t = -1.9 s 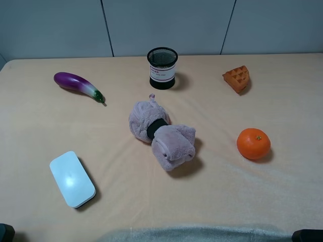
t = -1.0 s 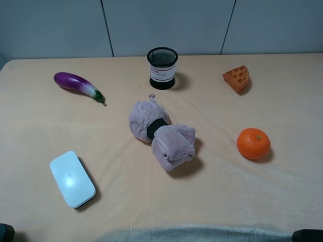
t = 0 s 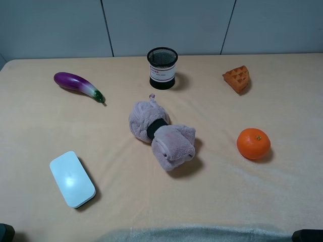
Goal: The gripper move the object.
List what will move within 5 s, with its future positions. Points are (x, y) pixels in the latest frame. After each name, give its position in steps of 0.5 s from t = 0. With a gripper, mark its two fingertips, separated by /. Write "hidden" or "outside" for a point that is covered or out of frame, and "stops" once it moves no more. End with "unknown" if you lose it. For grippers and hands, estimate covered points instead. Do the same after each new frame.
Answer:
black robot gripper: outside outside outside (310, 83)/(309, 74) (266, 88)/(265, 79) (214, 98)/(212, 90) (170, 109)/(168, 102) (149, 122)/(158, 113) (143, 133)/(164, 120) (141, 143)/(174, 122) (141, 147)/(177, 124)

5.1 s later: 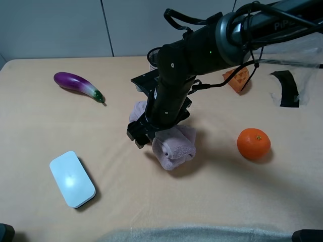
rolled purple towel with black band: (163, 135) (161, 136) (160, 137) (160, 134) (160, 123) (161, 107) (177, 92) (202, 80) (230, 74) (267, 66) (277, 70)
black robot gripper: (141, 147)/(177, 124) (147, 144)/(169, 128) (150, 142)/(165, 130) (150, 139)/(164, 127) (149, 128)/(163, 116) (150, 113)/(164, 102) (164, 99)/(179, 89) (186, 86)/(202, 77) (212, 75)/(229, 69) (249, 64)/(267, 60) (259, 67)/(277, 65)

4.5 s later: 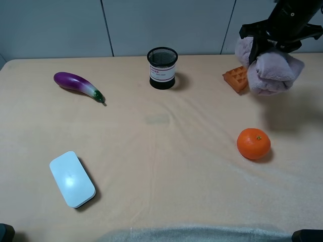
rolled purple towel with black band: (269, 66) (278, 70) (286, 75) (292, 81) (287, 86) (286, 88) stops
black robot gripper: (250, 64)/(269, 59) (260, 68)/(278, 65) (269, 72)/(287, 71) (275, 77)/(293, 76) (270, 83)/(290, 82) (266, 84)/(294, 85) (261, 85)/(296, 87) (265, 80)/(300, 83) (275, 69)/(310, 73) (290, 55)/(322, 60) (310, 44)/(322, 51)

